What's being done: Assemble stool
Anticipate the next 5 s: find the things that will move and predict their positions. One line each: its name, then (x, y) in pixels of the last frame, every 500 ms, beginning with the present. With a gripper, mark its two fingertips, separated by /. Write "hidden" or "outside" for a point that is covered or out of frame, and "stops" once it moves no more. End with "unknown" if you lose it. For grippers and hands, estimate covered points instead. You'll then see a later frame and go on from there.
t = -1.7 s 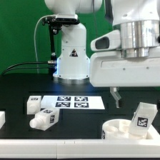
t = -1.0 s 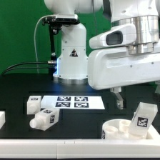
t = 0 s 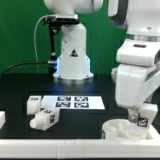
white stool leg: (143, 120) (142, 121) (140, 121) (138, 122) (135, 120) (135, 120) (136, 120) stops
gripper: (135, 121)/(144, 110) (134, 118)/(143, 114) (130, 117)/(146, 117) (131, 115)/(147, 117) (134, 114)/(146, 118) (143, 114)/(145, 118) (144, 113)/(144, 121) (137, 100)/(154, 106) (132, 98)/(158, 102) (121, 100)/(152, 99) (124, 109)/(151, 106)

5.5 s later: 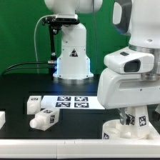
white stool leg: (136, 120) (140, 119) (141, 120) (143, 120) (143, 122) stops
gripper: (128, 124)/(153, 120) (132, 122)/(148, 122) (133, 119)/(147, 123) (134, 119)/(144, 125) (138, 120)/(136, 125) (137, 115)/(139, 125) (134, 105)/(155, 111) (132, 104)/outside (129, 109)/outside (137, 111)/(156, 104) (135, 113)/(148, 104)

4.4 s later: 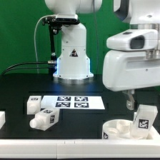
white stool leg: (144, 122) (143, 122) (143, 122) (141, 122) (136, 122) (129, 122) (118, 122) (116, 122) stops
gripper: (135, 109)/(158, 104) (135, 113)/(149, 104) (141, 121)/(145, 111) (139, 118)/(145, 114) (129, 116)/(144, 115) (123, 116)/(140, 118) (113, 114)/(126, 120) (109, 112)/(126, 121) (89, 89)/(111, 97) (89, 91)/(112, 100) (68, 89)/(94, 95)

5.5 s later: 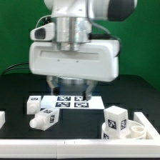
white stool leg: (46, 119) (46, 119) (46, 119) (45, 119) (45, 119) (53, 118) (60, 116) (63, 115) (60, 111) (58, 111) (55, 112)
gripper: (57, 95)/(83, 99) (47, 100)/(71, 103) (32, 104)/(54, 107) (34, 116)/(56, 120) (40, 117)/(51, 119) (51, 116)/(55, 119) (55, 116)/(55, 120) (66, 115)/(58, 117) (63, 113)/(52, 113) (62, 112)/(51, 108) (65, 110)/(43, 103)

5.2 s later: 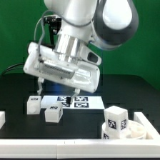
gripper: (66, 102)/(43, 96) (60, 99)/(47, 94) (58, 99)/(51, 96) (53, 102)/(63, 104) (54, 101)/(72, 104) (62, 101)/(87, 104) (58, 104)/(81, 104) (55, 103)/(78, 103) (44, 108)/(68, 107) (42, 106)/(64, 106) (40, 106)/(62, 108)

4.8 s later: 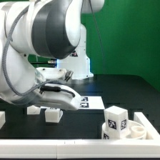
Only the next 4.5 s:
white stool leg: (54, 112) (54, 112) (53, 112) (53, 104) (59, 90) (83, 80) (101, 79) (134, 86) (141, 98) (139, 107)
gripper: (40, 105)/(62, 108) (41, 108)/(61, 112) (43, 110)/(62, 115) (49, 110)/(59, 113) (52, 91)/(64, 92) (76, 79)/(90, 79) (92, 79)/(108, 79) (132, 83)/(148, 82) (134, 95)/(150, 95) (131, 103)/(147, 103)

